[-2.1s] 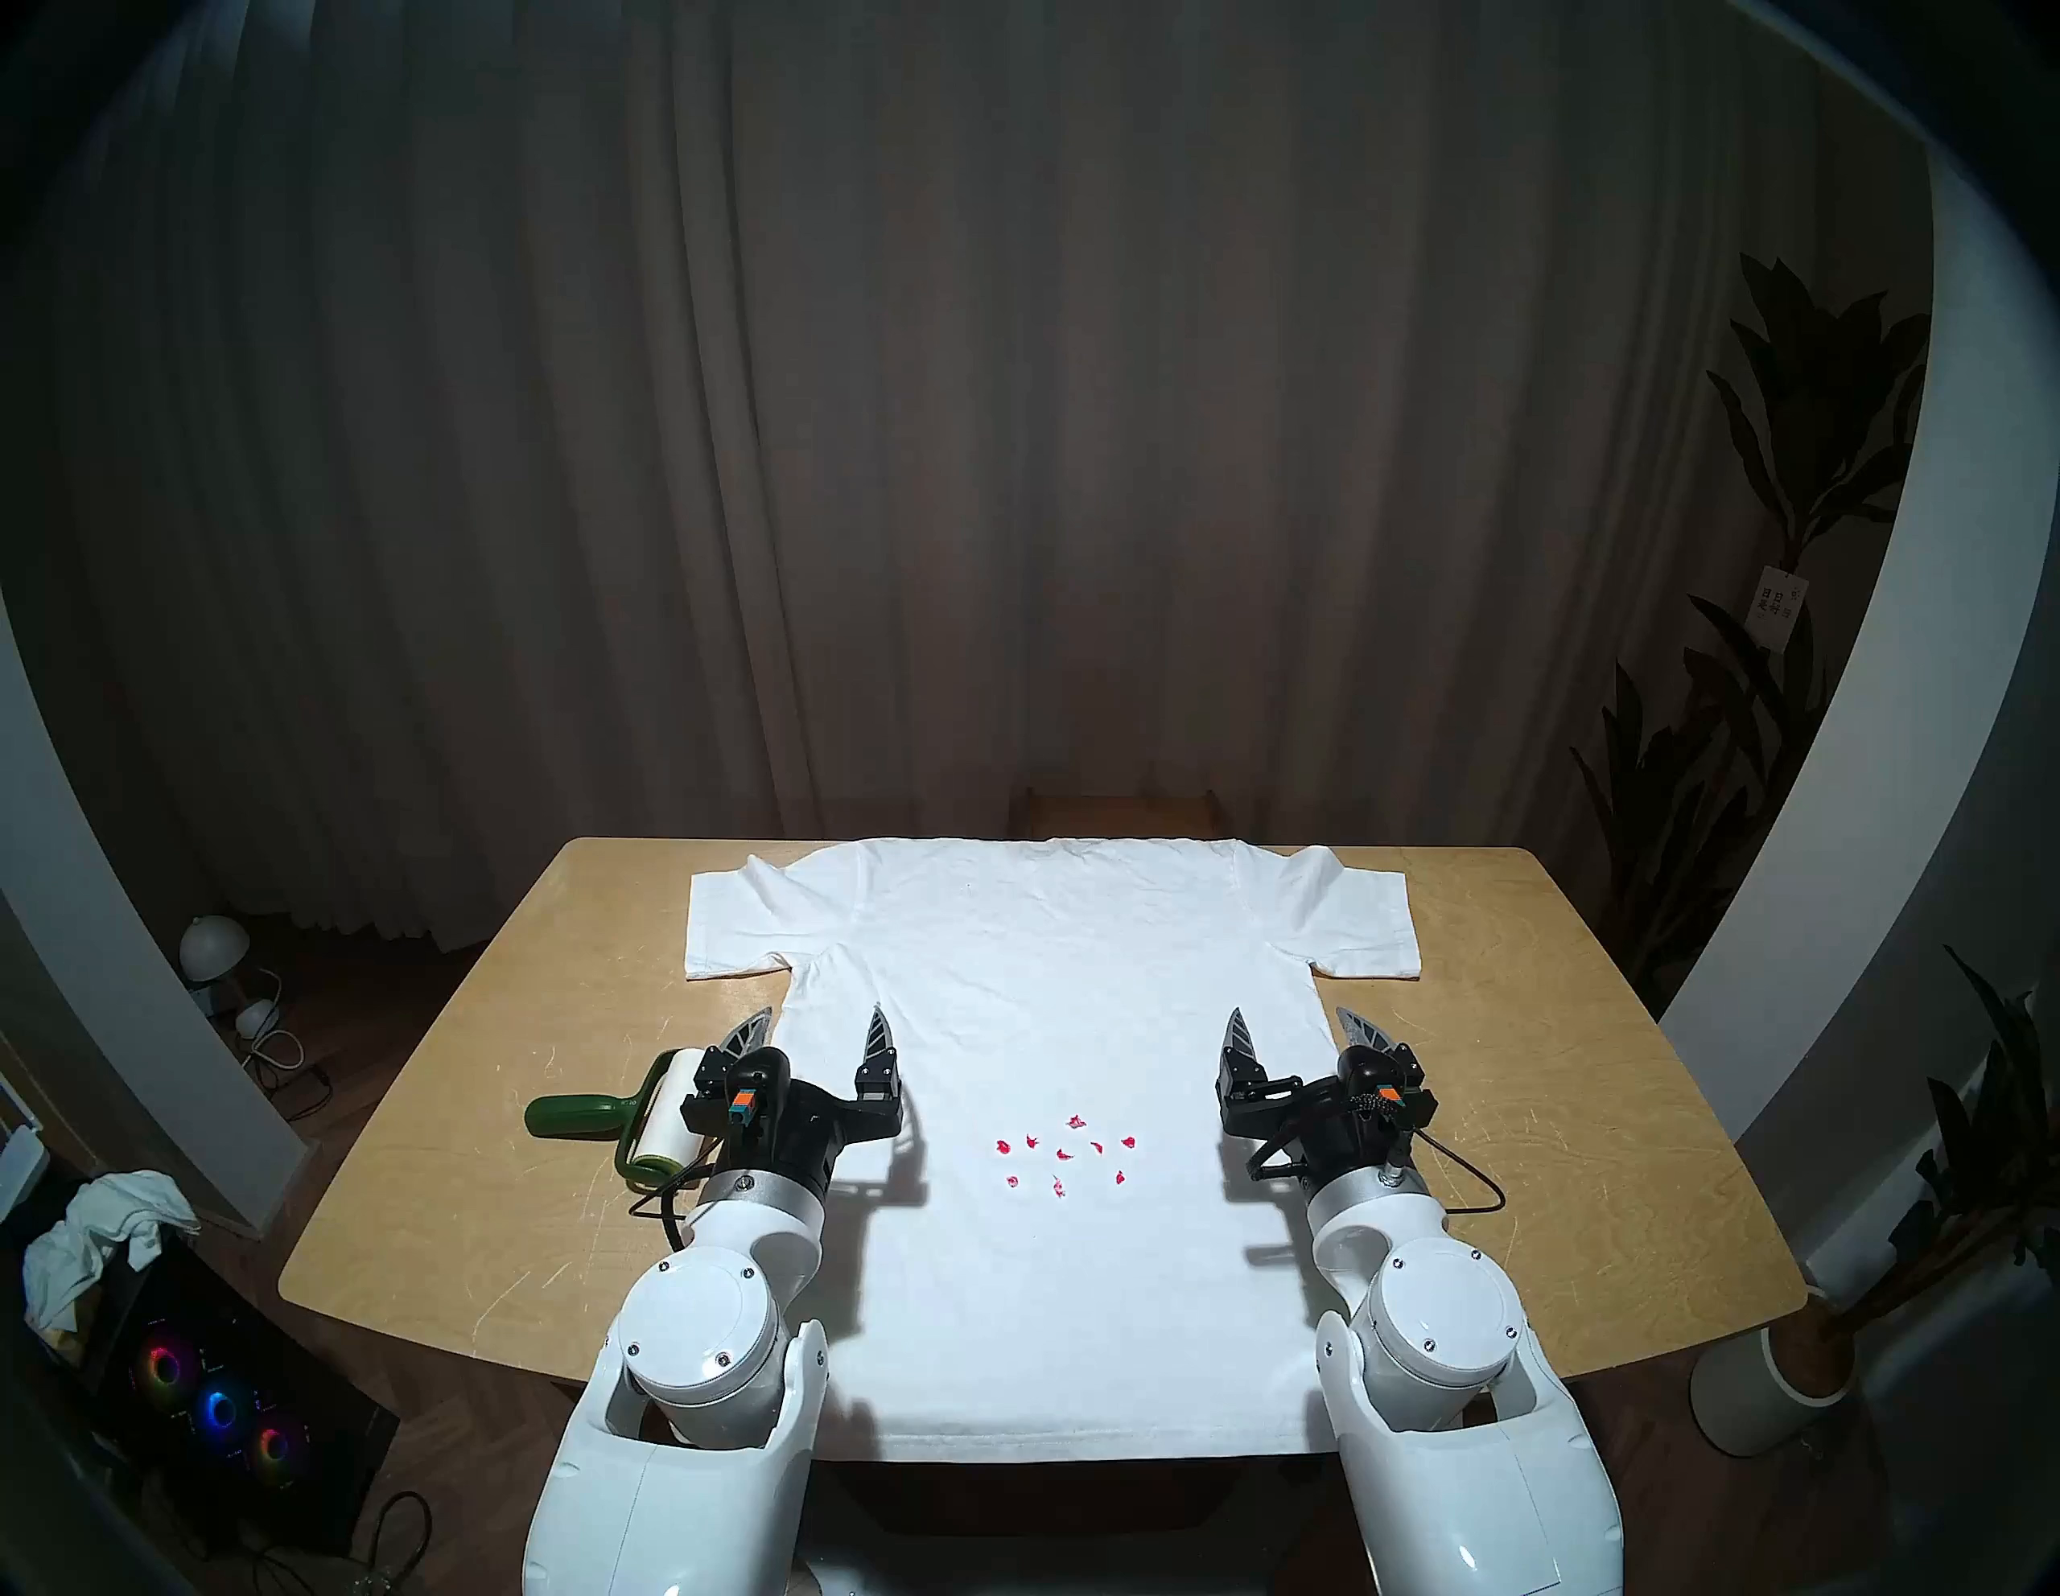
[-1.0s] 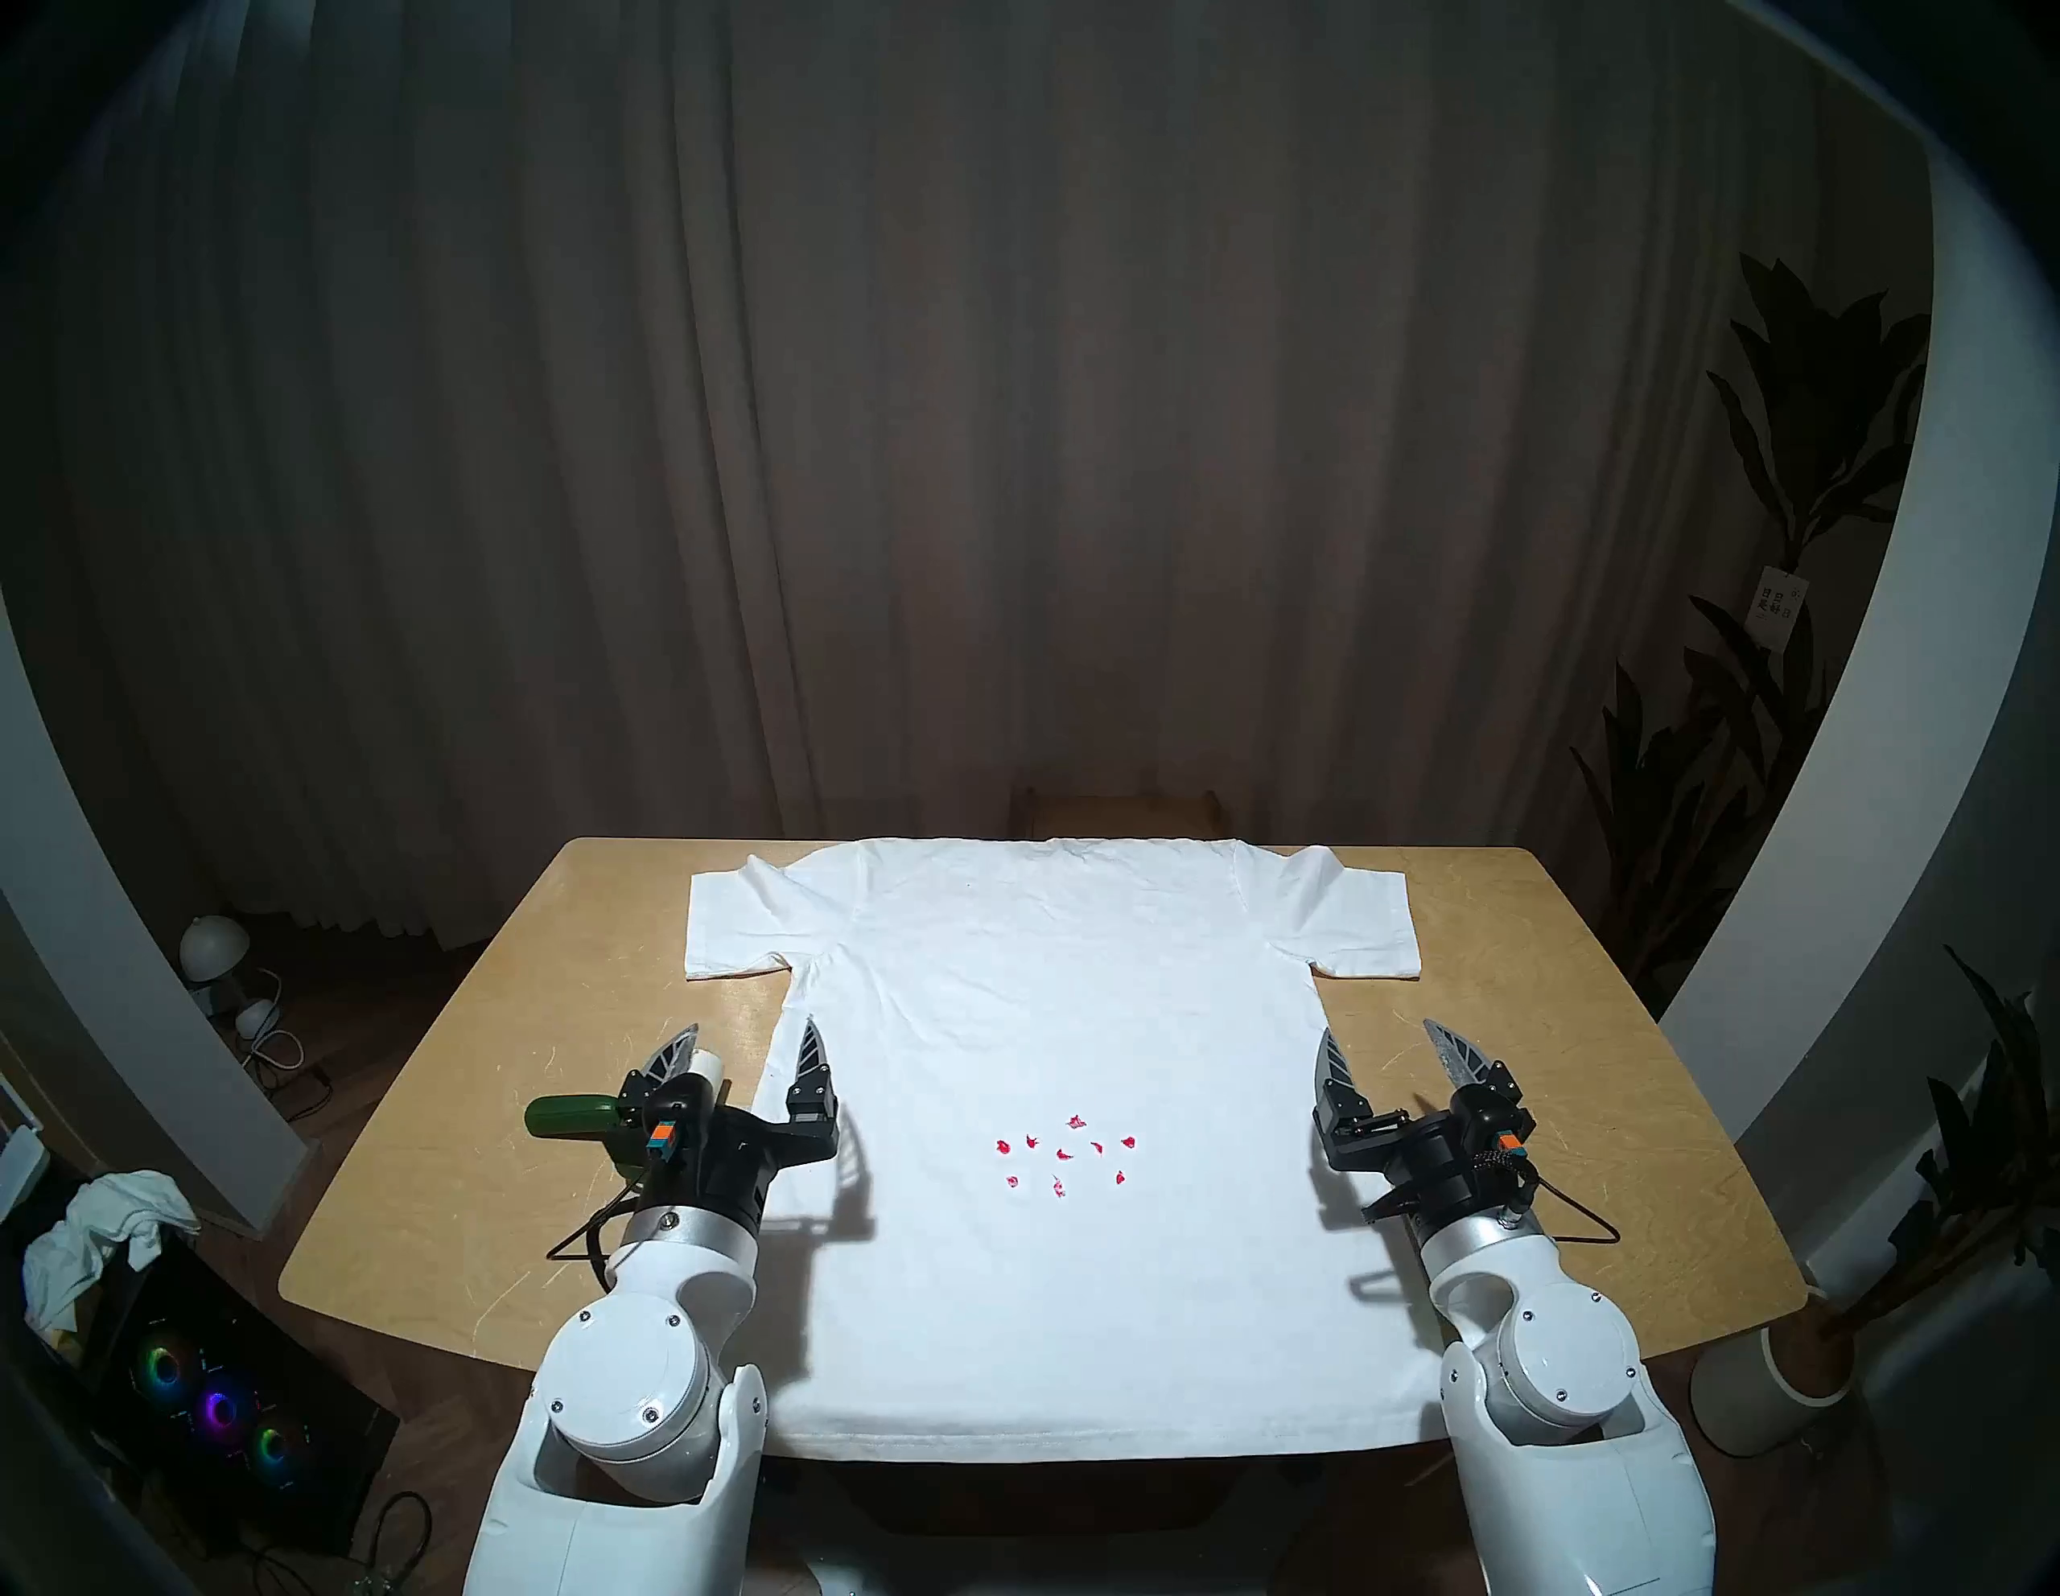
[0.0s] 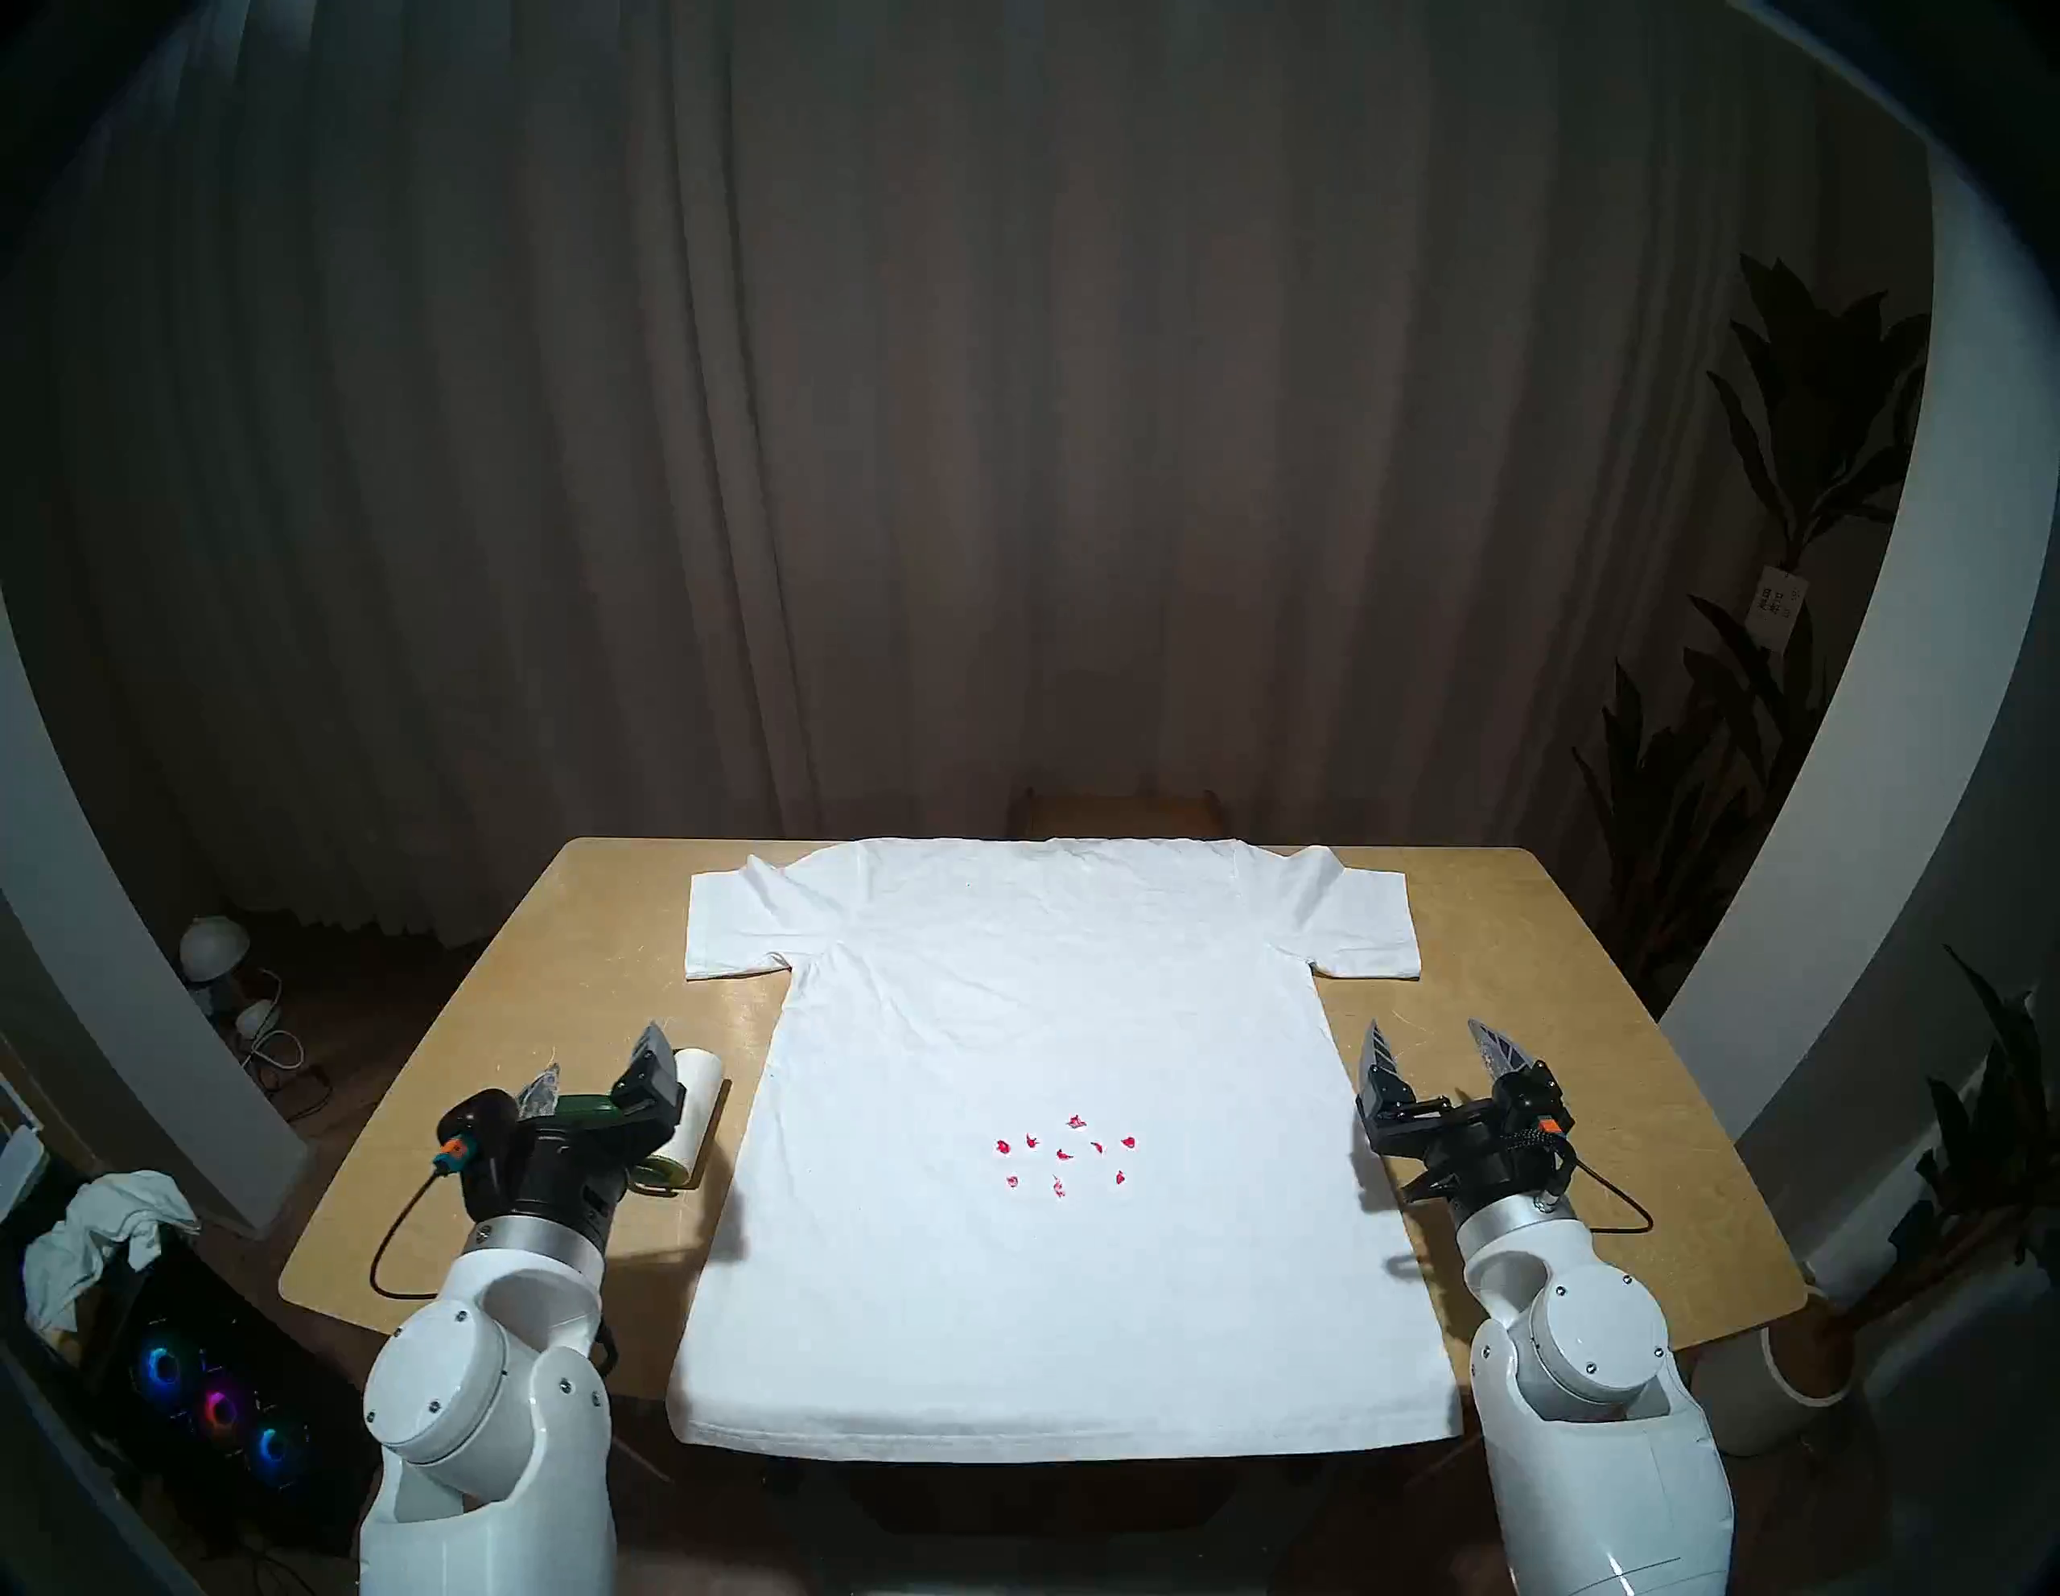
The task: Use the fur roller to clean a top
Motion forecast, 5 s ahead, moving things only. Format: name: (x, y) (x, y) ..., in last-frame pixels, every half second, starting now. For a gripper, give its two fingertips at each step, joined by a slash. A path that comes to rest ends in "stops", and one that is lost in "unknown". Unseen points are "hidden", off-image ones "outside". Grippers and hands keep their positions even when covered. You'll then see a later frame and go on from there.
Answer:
robot's left gripper: (562, 1067)/(650, 1028) (543, 1085)/(587, 1020) (562, 1102)/(552, 1031) (558, 1089)/(544, 1015) (554, 1112)/(529, 1034) (577, 1138)/(566, 1056) (579, 1146)/(567, 1063) (595, 1136)/(583, 1056) (599, 1126)/(589, 1045) (615, 1107)/(603, 1028) (625, 1091)/(611, 1015)

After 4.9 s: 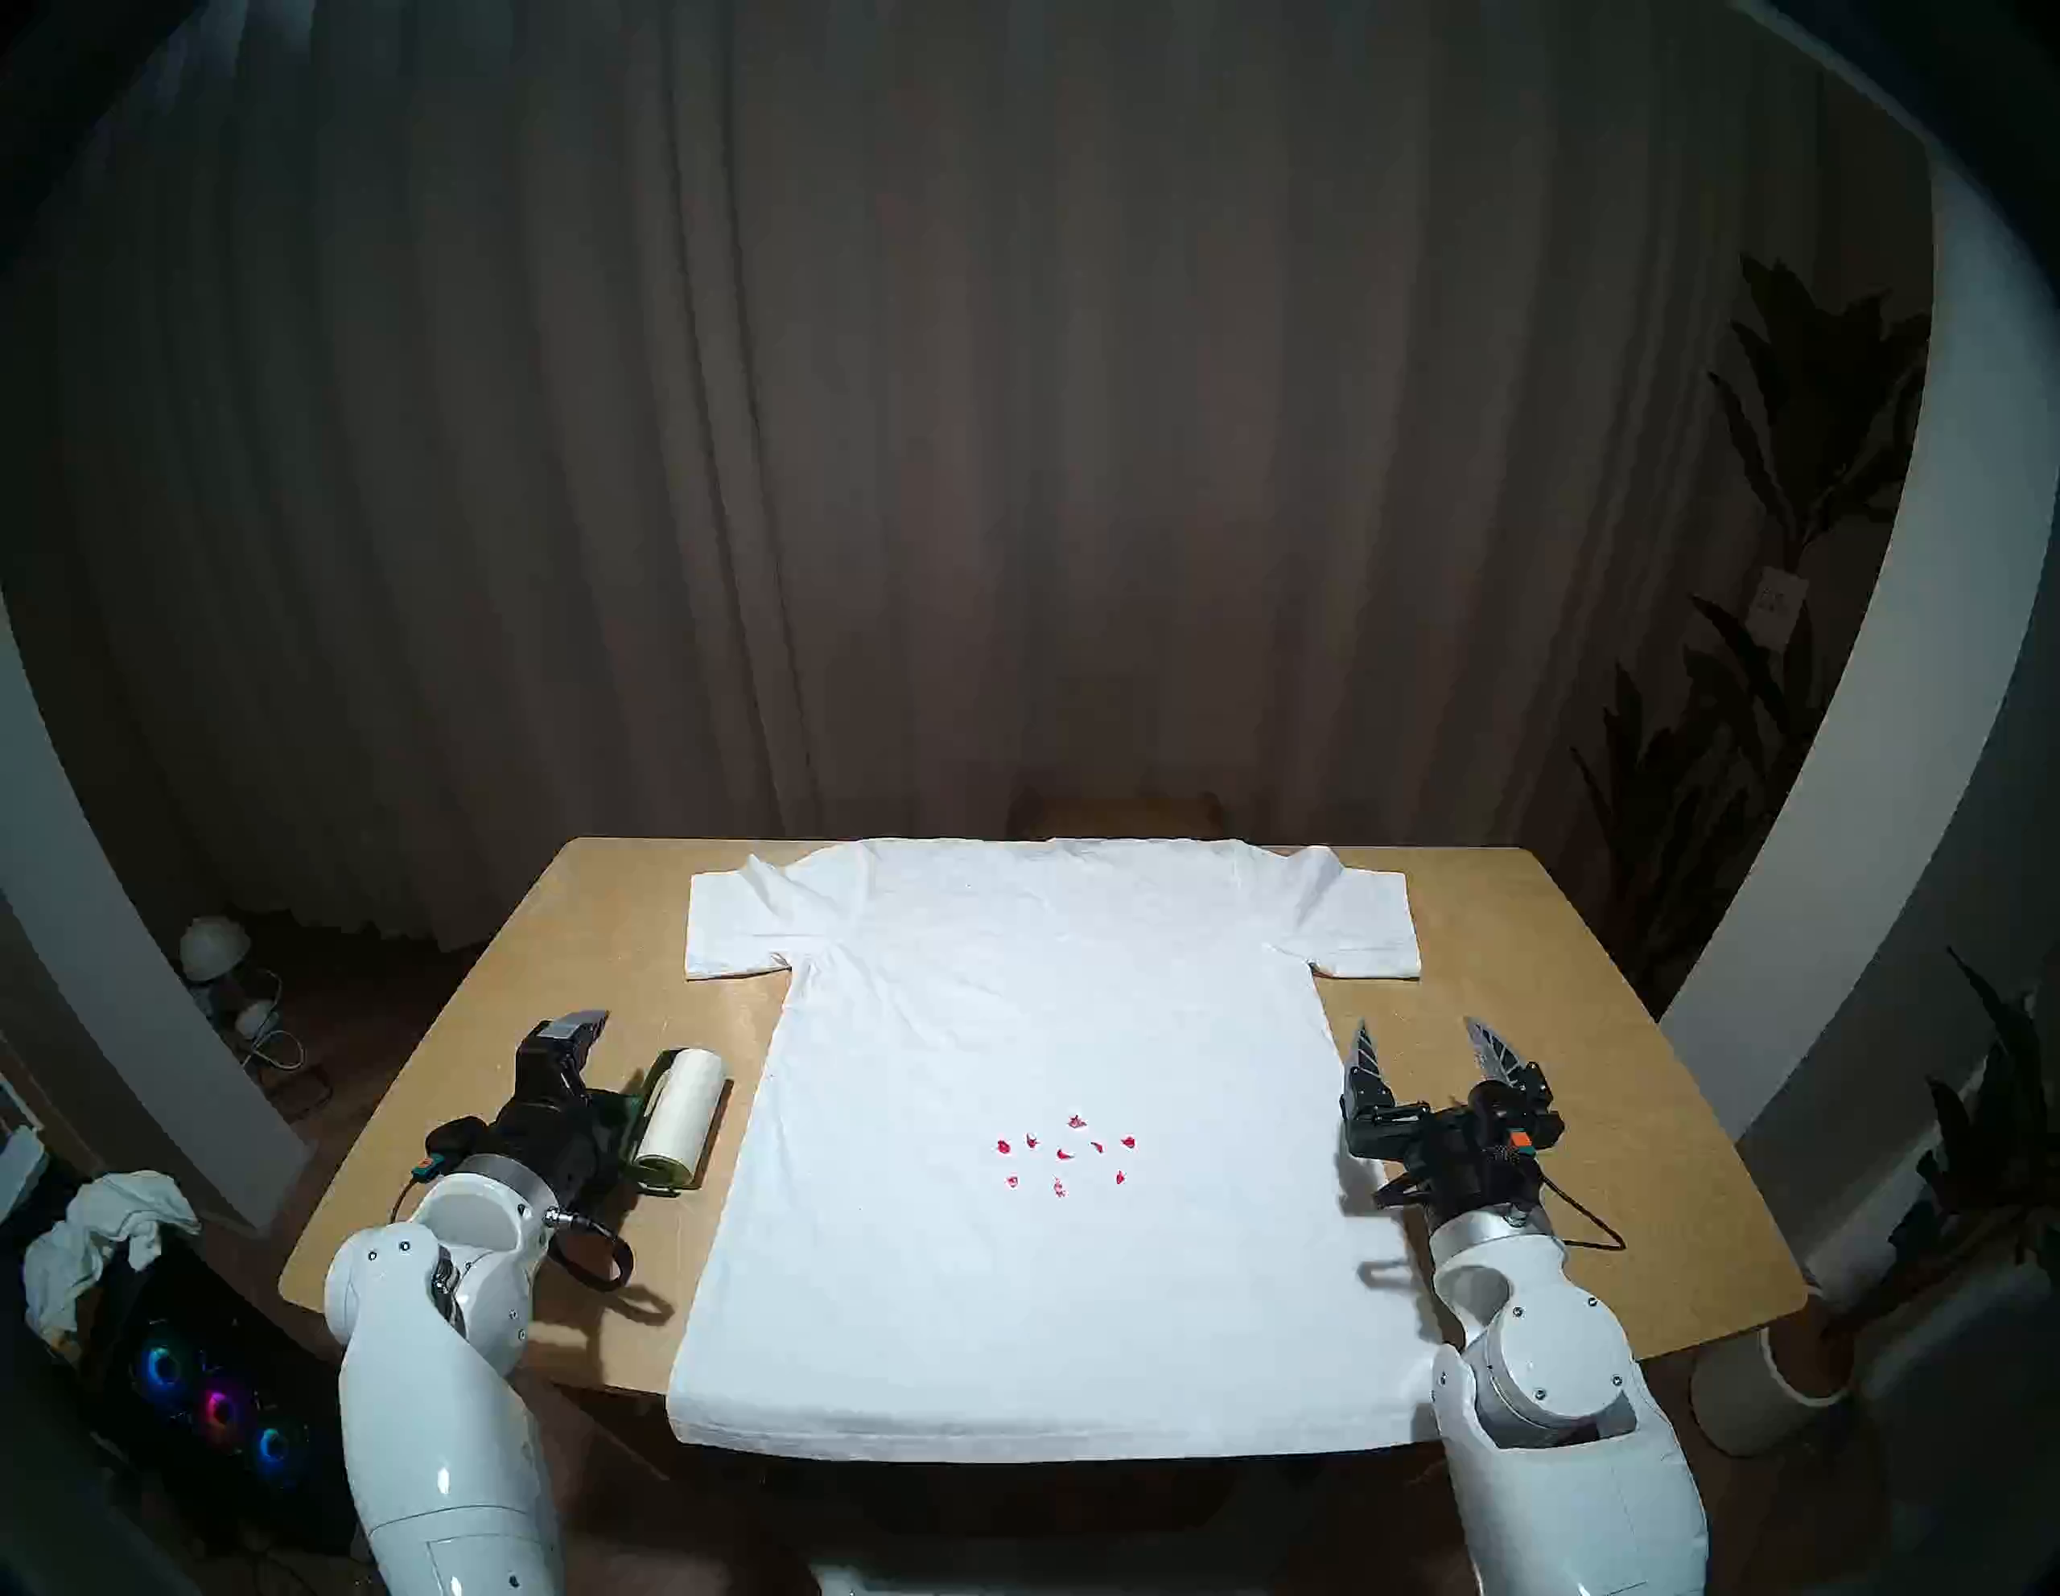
green-handled lint roller: (647, 1117) (647, 1114) (647, 1112) (644, 1105) (652, 1077) (663, 1043) (690, 1027) (762, 1032) (846, 1030) (900, 1030) (929, 1027)
robot's left gripper: (623, 1094)/(610, 1017) (627, 1084)/(615, 1013) (629, 1081)/(619, 1010) (630, 1070)/(625, 1023) (630, 1054)/(628, 1041) (613, 1004)/(612, 992) (680, 963)/(685, 954) (749, 962)/(758, 956) (838, 962)/(848, 956) (888, 961)/(898, 955) (918, 959)/(929, 953)
robot's right gripper: (1459, 1019)/(1361, 1021) (1461, 1018)/(1363, 1019) (1455, 1017)/(1357, 1018) (1452, 1018)/(1355, 1019) (1459, 1021)/(1362, 1021) (1487, 1020)/(1391, 1016) (1474, 1016)/(1380, 1014) (1444, 1015)/(1352, 1021) (1433, 1029)/(1345, 1046) (1433, 1032)/(1345, 1054) (1412, 1049)/(1324, 1076)

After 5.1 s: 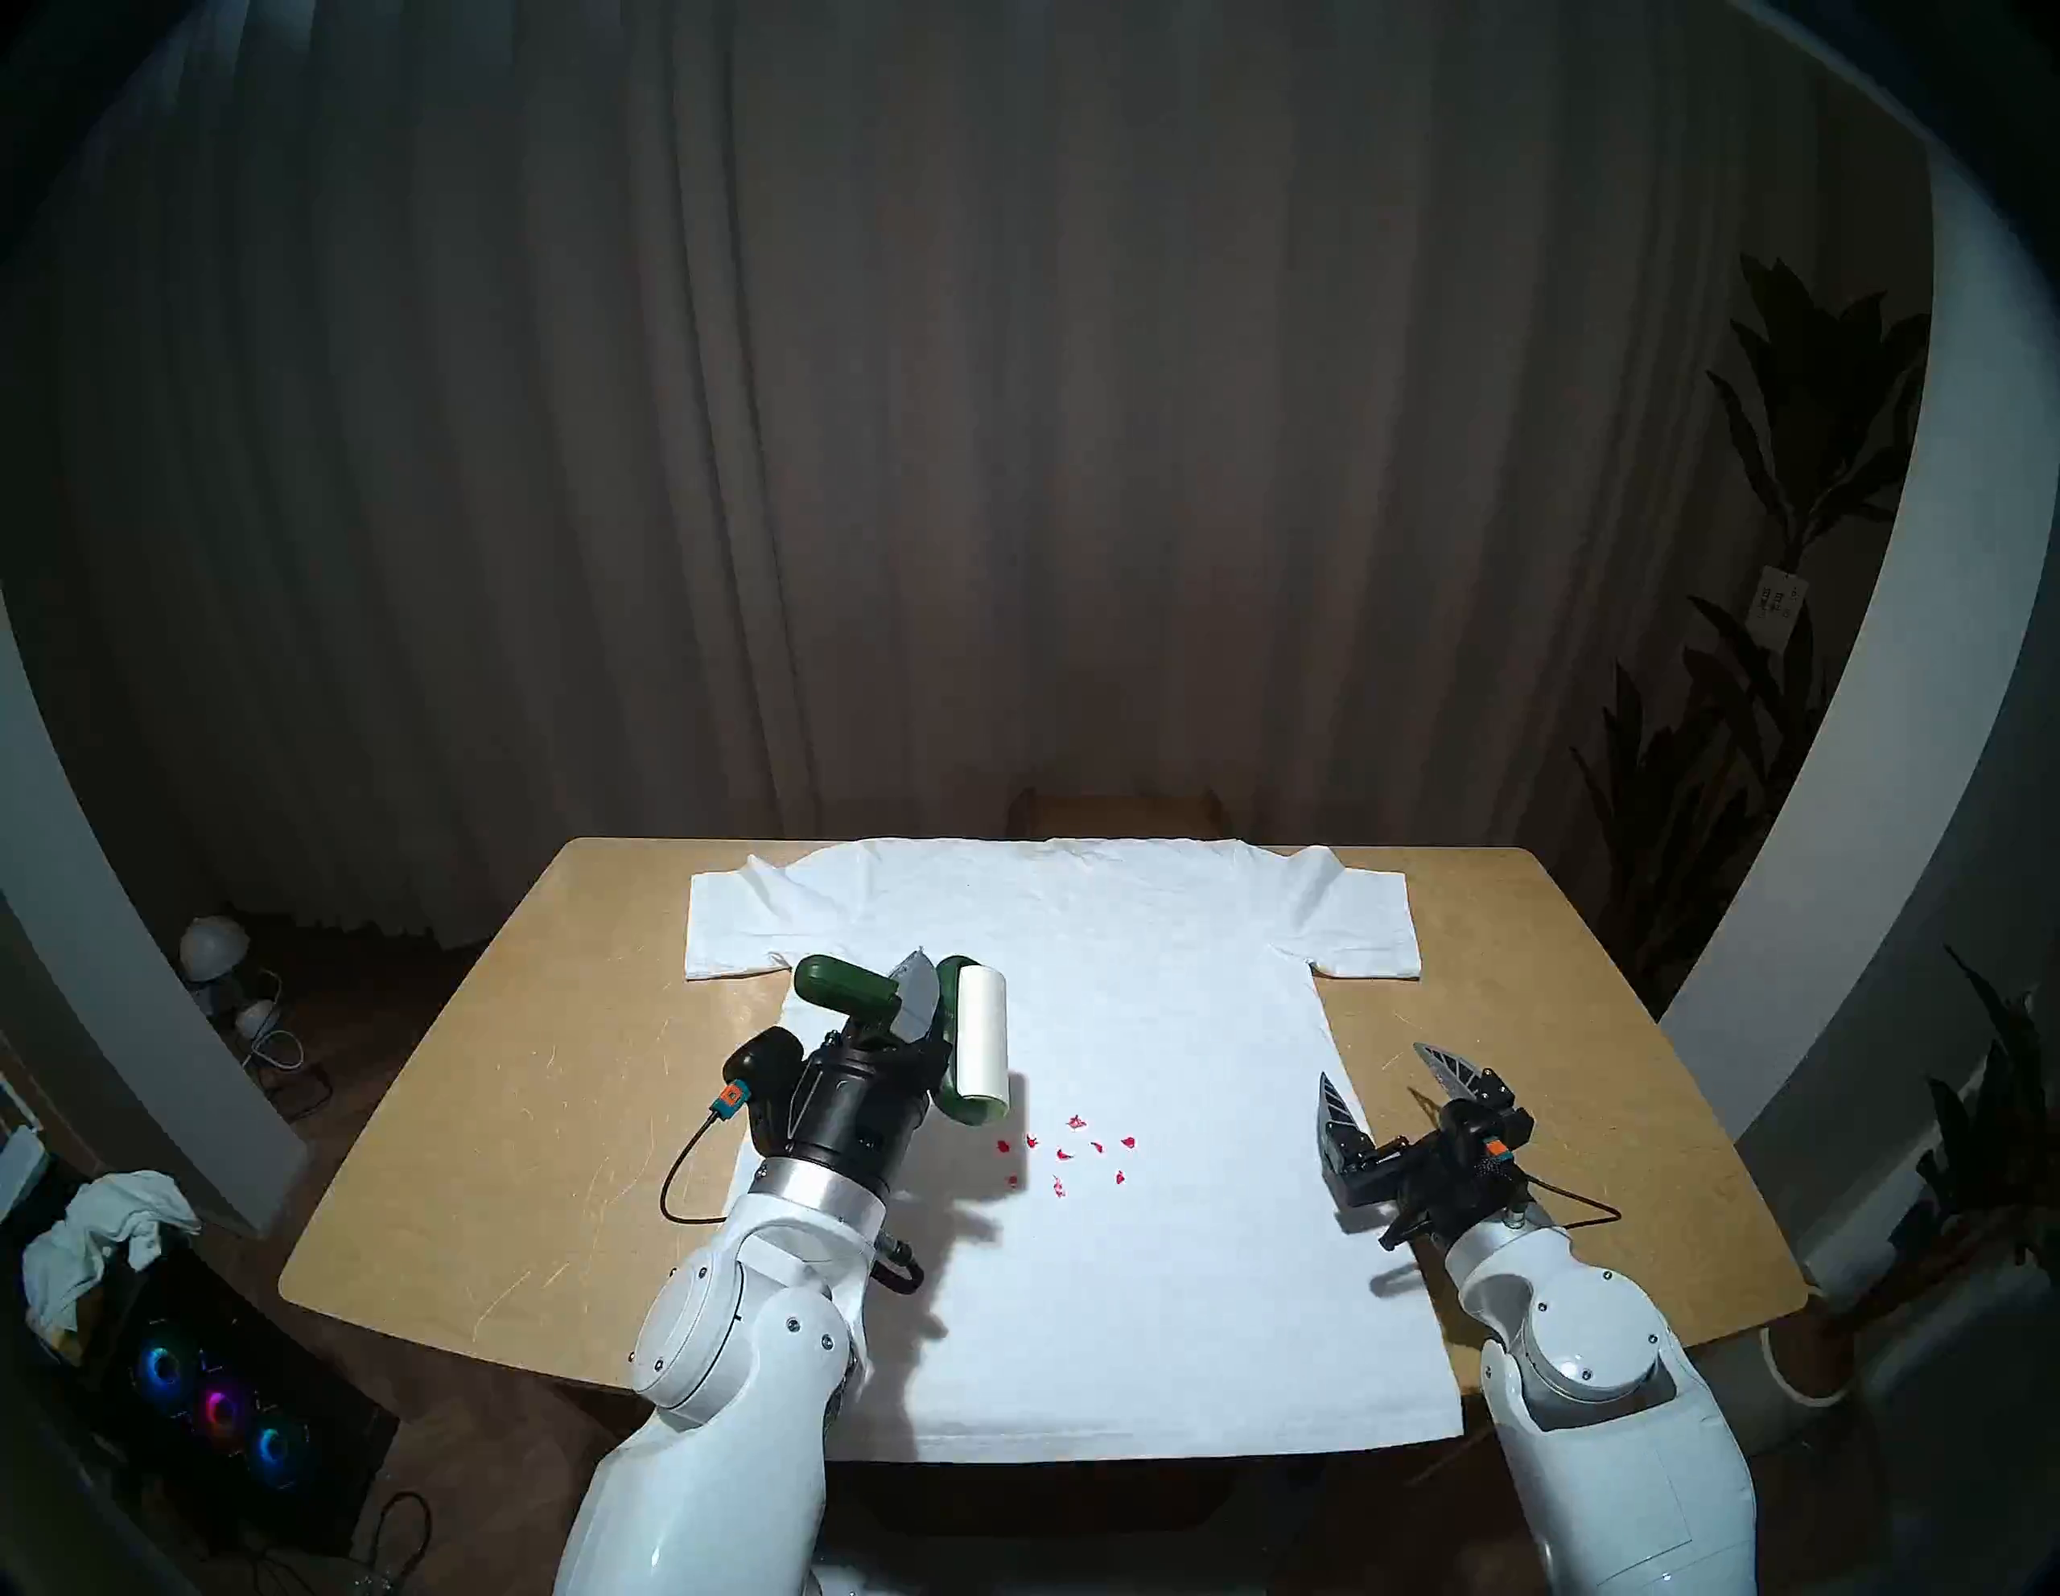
green-handled lint roller: (933, 1026) (975, 1039) (1018, 1055) (1058, 1082) (1094, 1108) (1119, 1113) (1133, 1117) (1144, 1121) (1154, 1123) (1127, 1121) (1093, 1119)
robot's left gripper: (923, 959)/(933, 953) (965, 974)/(975, 967) (1006, 991)/(1017, 983) (1036, 1020)/(1048, 1012) (1077, 1036)/(1090, 1030) (1105, 1050)/(1119, 1045) (1133, 1060)/(1147, 1055) (1130, 1055)/(1143, 1050) (1139, 1064)/(1153, 1060) (1103, 1067)/(1115, 1063) (1072, 1070)/(1083, 1066)

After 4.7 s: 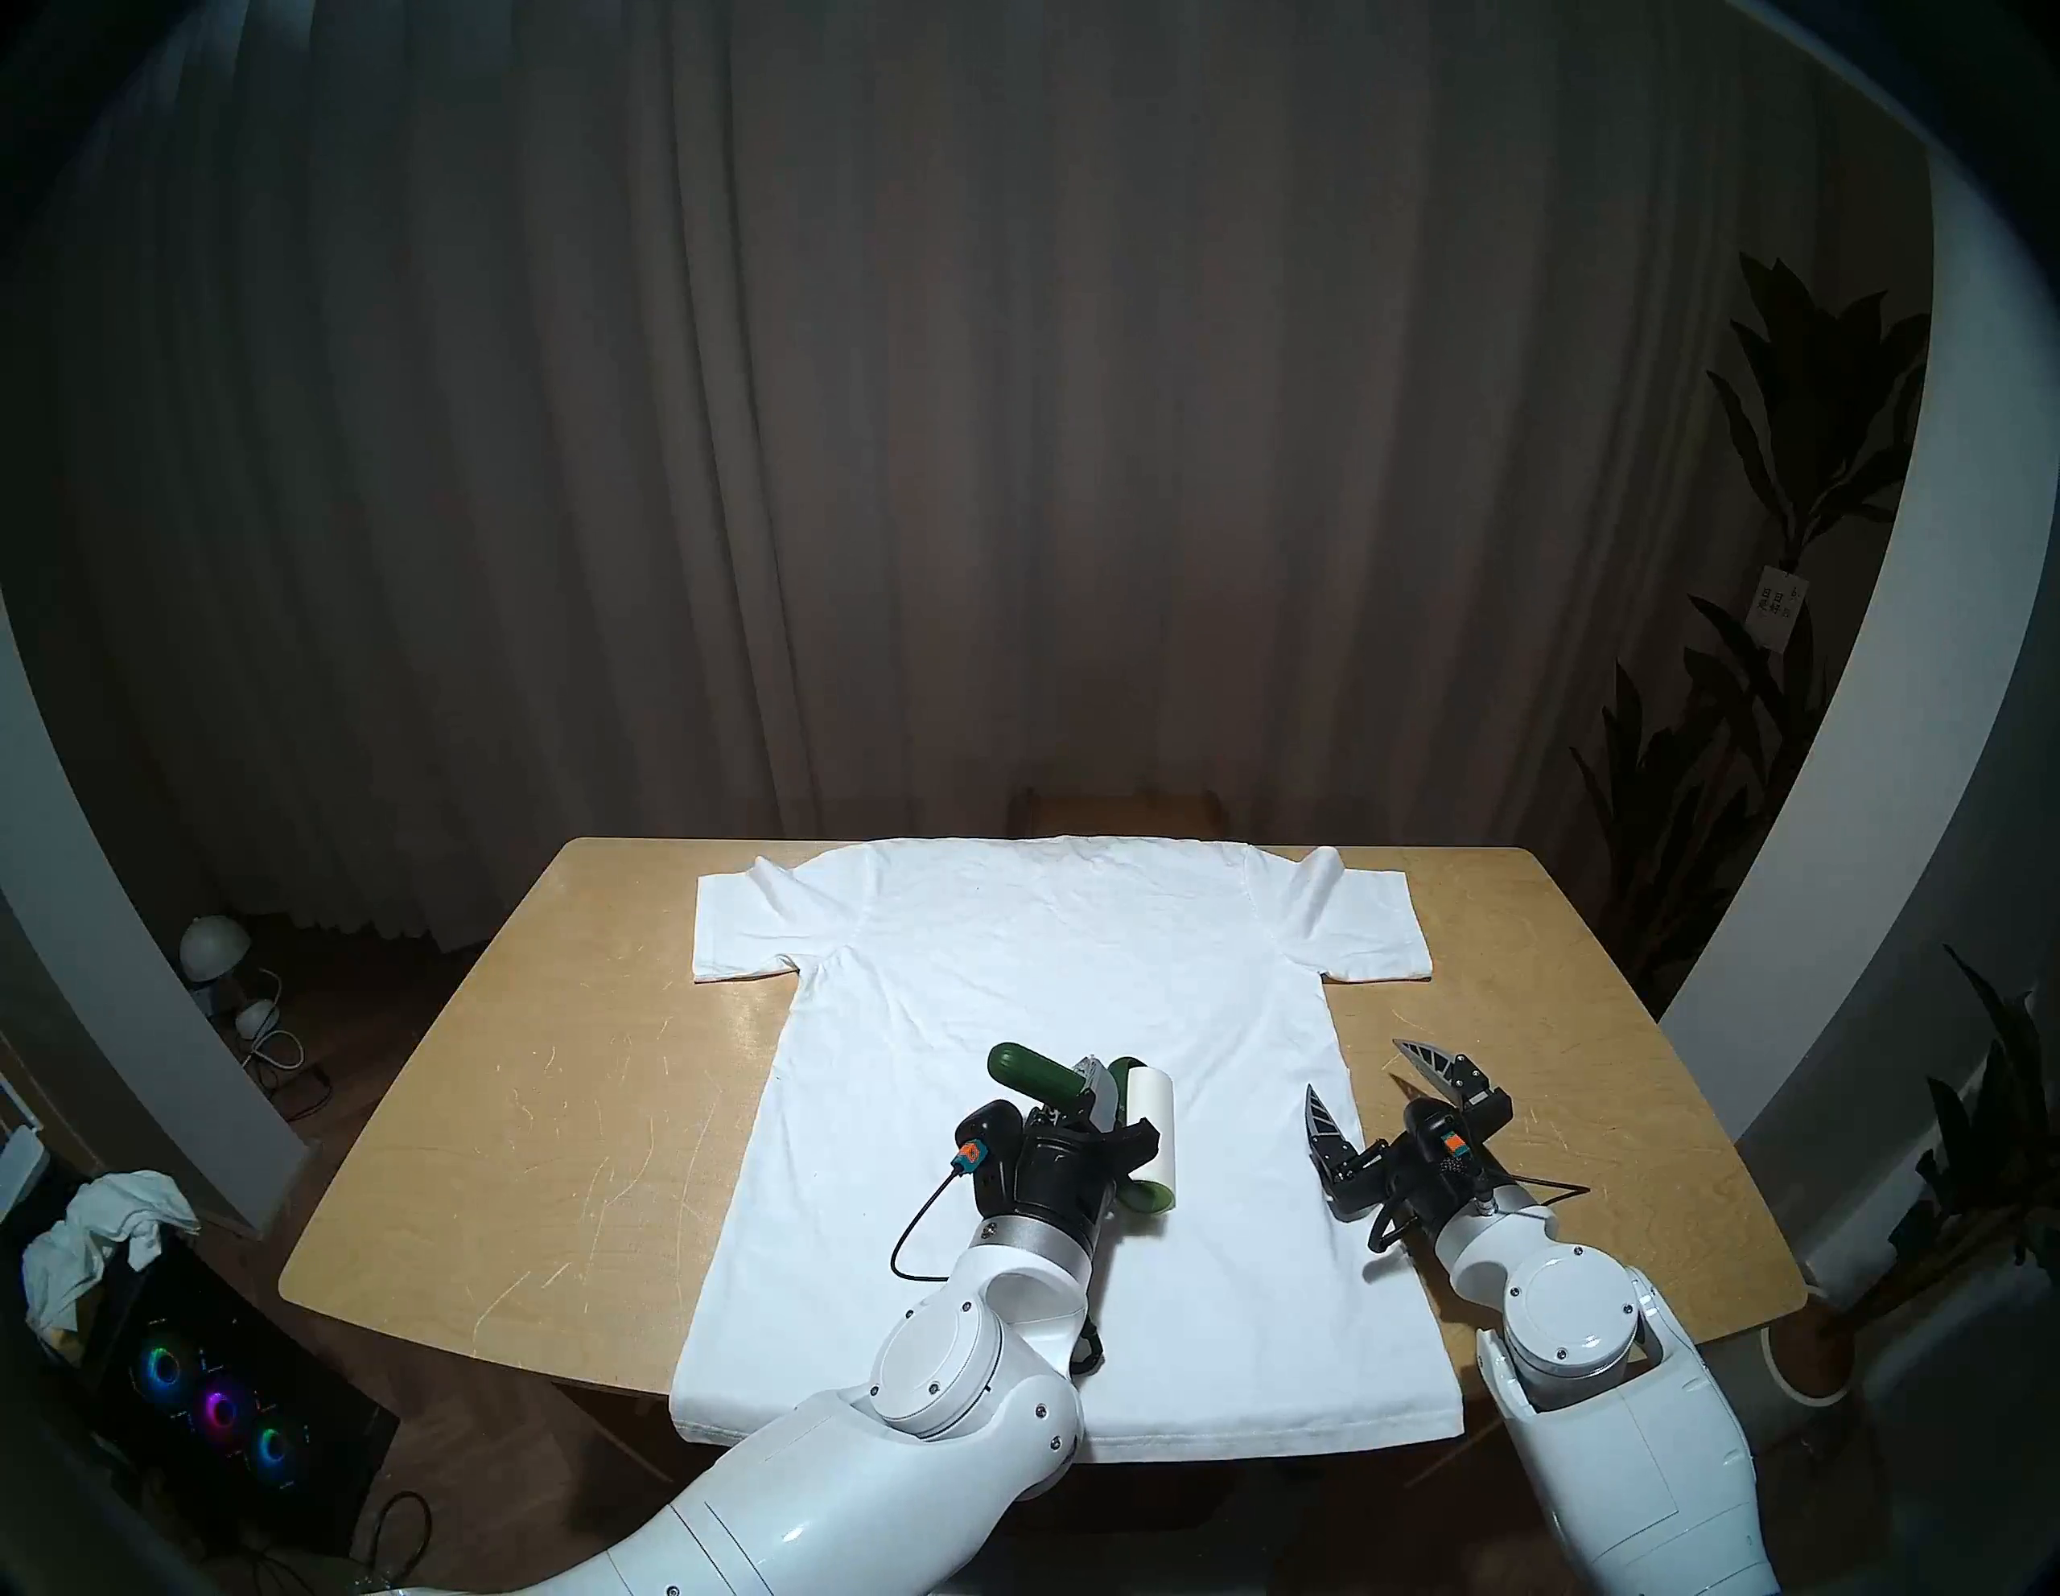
green-handled lint roller: (1111, 1120) (1082, 1118) (1053, 1117) (1020, 1115) (970, 1108) (887, 1102) (818, 1098) (740, 1091) (689, 1084) (644, 1088) (609, 1090)
small red paper scraps: hidden hidden hidden (1078, 1117) (1022, 1114) (936, 1108) (863, 1102) (782, 1094) (734, 1084) (686, 1088) (656, 1085)
robot's left gripper: (1091, 1067)/(1103, 1063) (1060, 1071)/(1071, 1067) (1031, 1069)/(1041, 1064) (994, 1067)/(1004, 1061) (940, 1062)/(951, 1056) (848, 1060)/(858, 1052) (779, 1061)/(790, 1053) (701, 1054)/(712, 1045) (651, 1048)/(661, 1040) (607, 1051)/(617, 1043) (570, 1051)/(580, 1043)

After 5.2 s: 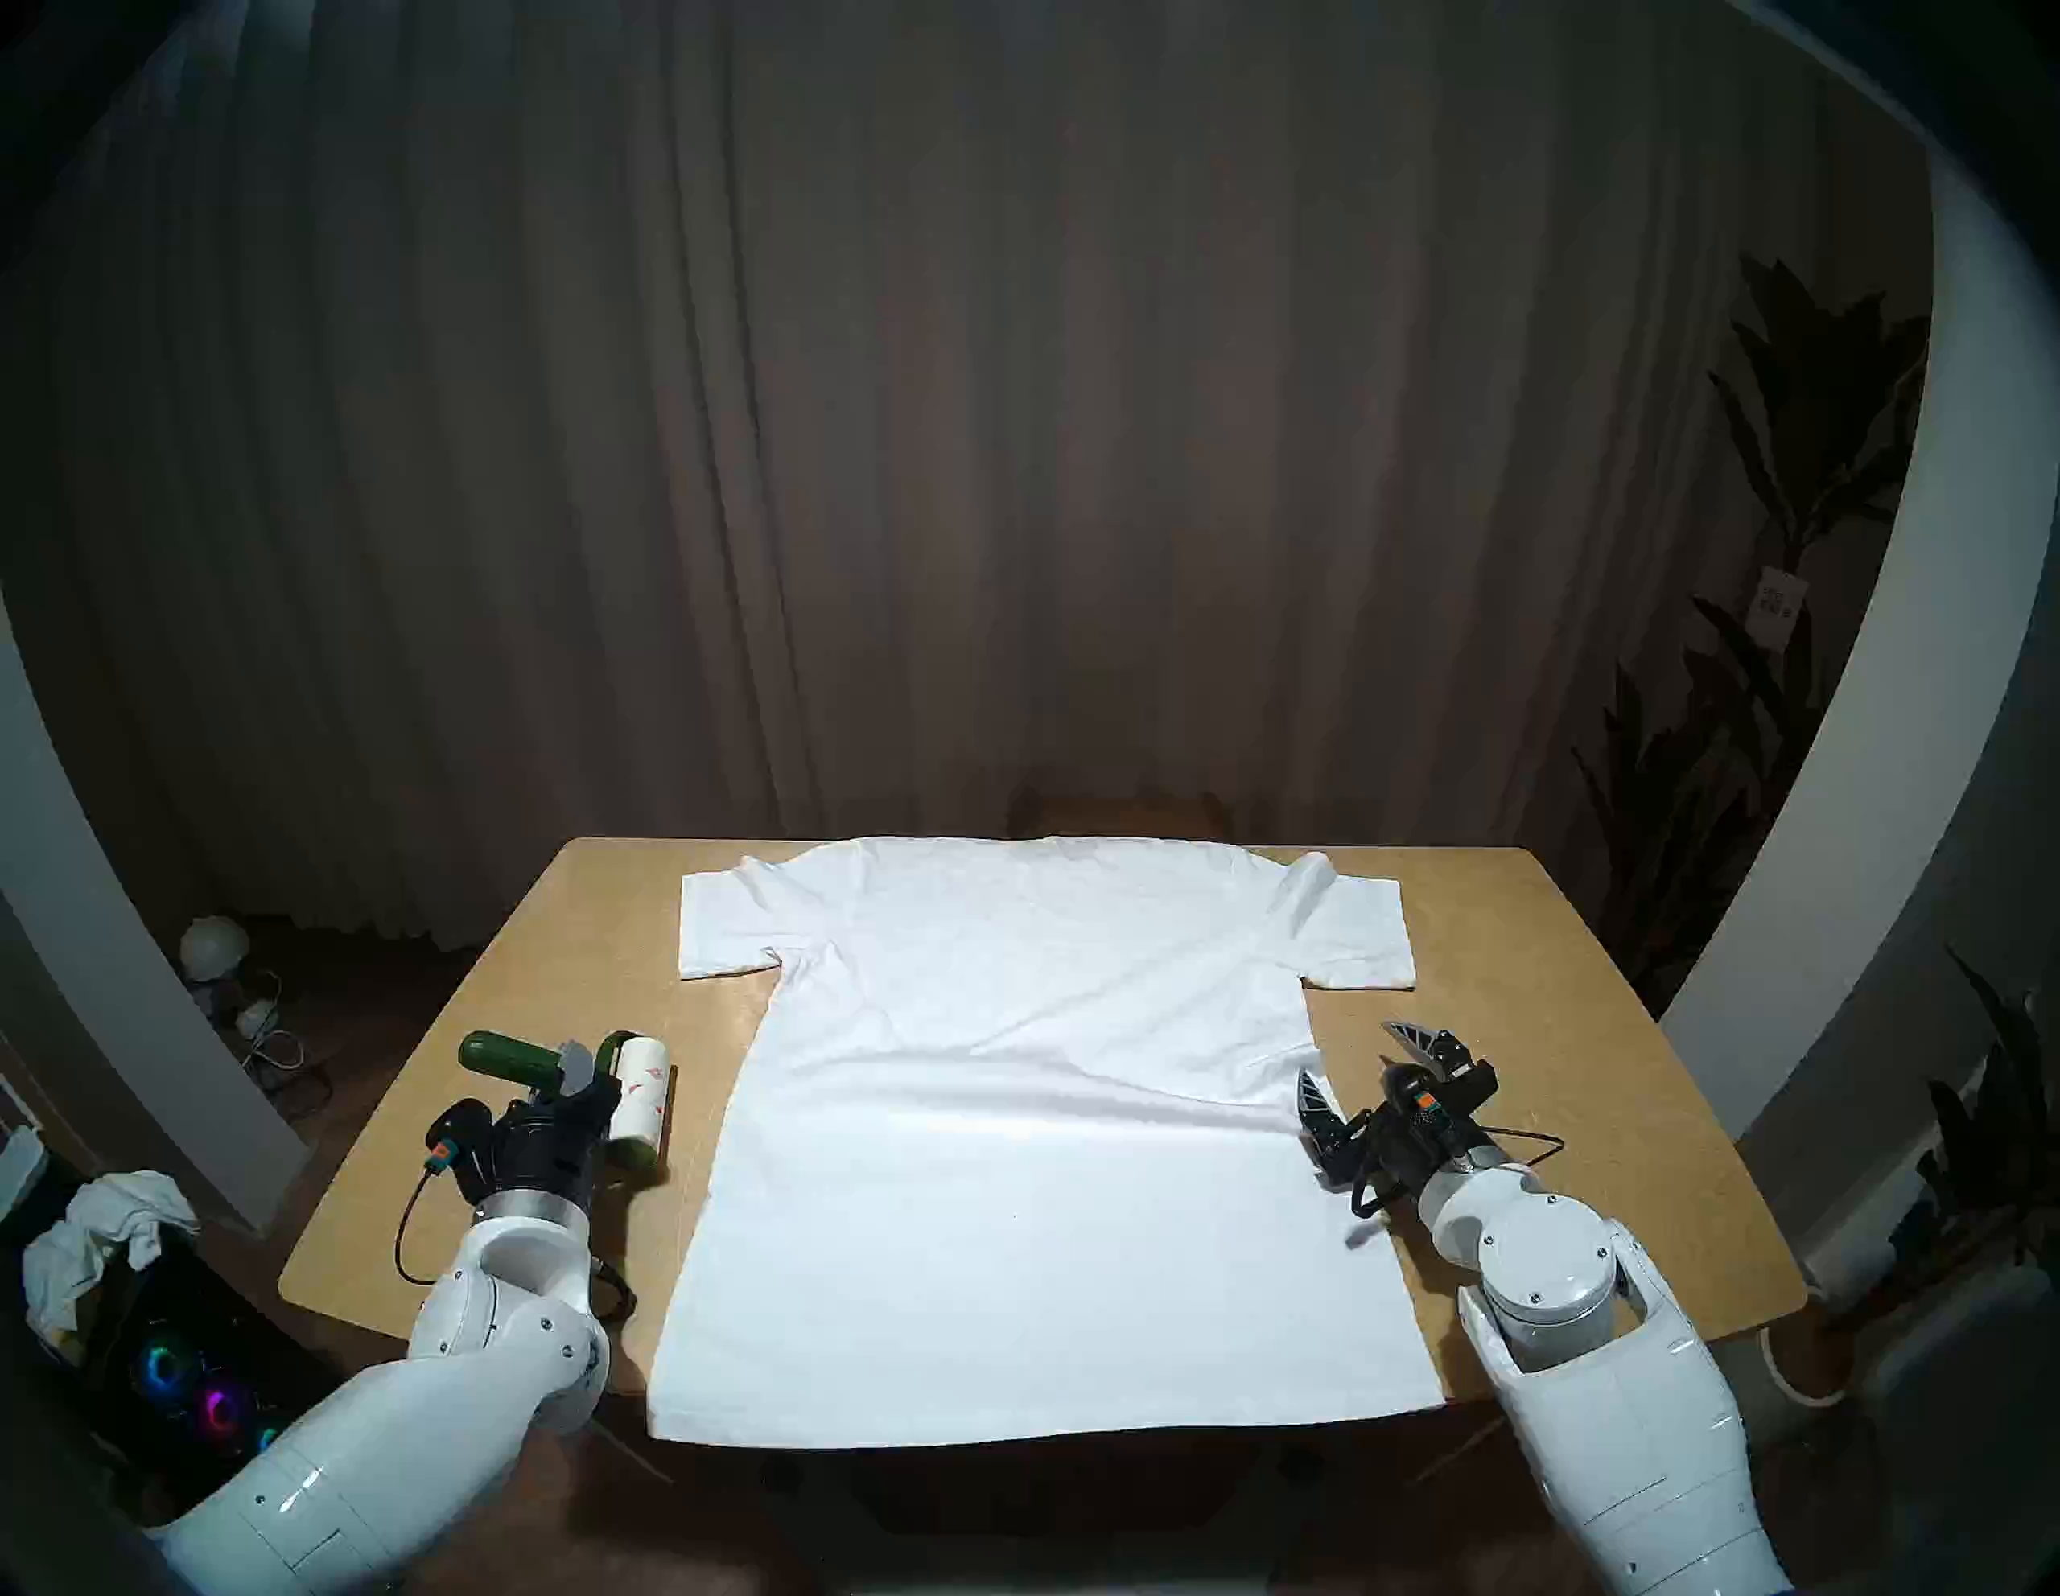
green-handled lint roller: (596, 1091) (598, 1085) (601, 1079) (605, 1081) (606, 1080) (608, 1075) (608, 1059) (619, 1044) (608, 1016) (613, 1034) (615, 1038)
small red paper scraps: (644, 1084) (648, 1079) (653, 1073) (657, 1075) (657, 1074) (658, 1066) (653, 1044) (660, 1033) (644, 1003) (648, 1023) (651, 1028)
robot's left gripper: (571, 1049)/(579, 1042) (562, 1025)/(565, 1018) (585, 1035)/(587, 1029) (589, 1038)/(591, 1032) (588, 1039)/(590, 1033) (593, 1036)/(594, 1030) (589, 1025)/(587, 1019) (606, 1004)/(604, 998) (591, 975)/(589, 967) (594, 1004)/(593, 995) (612, 1020)/(612, 1012)
robot's right gripper: (1377, 1028)/(1301, 1071) (1384, 1041)/(1305, 1073) (1383, 1068)/(1304, 1098) (1395, 1091)/(1317, 1125) (1413, 1114)/(1335, 1154) (1430, 1070)/(1348, 1098) (1438, 1030)/(1354, 1049) (1443, 1017)/(1357, 1032) (1447, 1016)/(1361, 1024) (1461, 1015)/(1374, 1019) (1467, 999)/(1378, 1002)

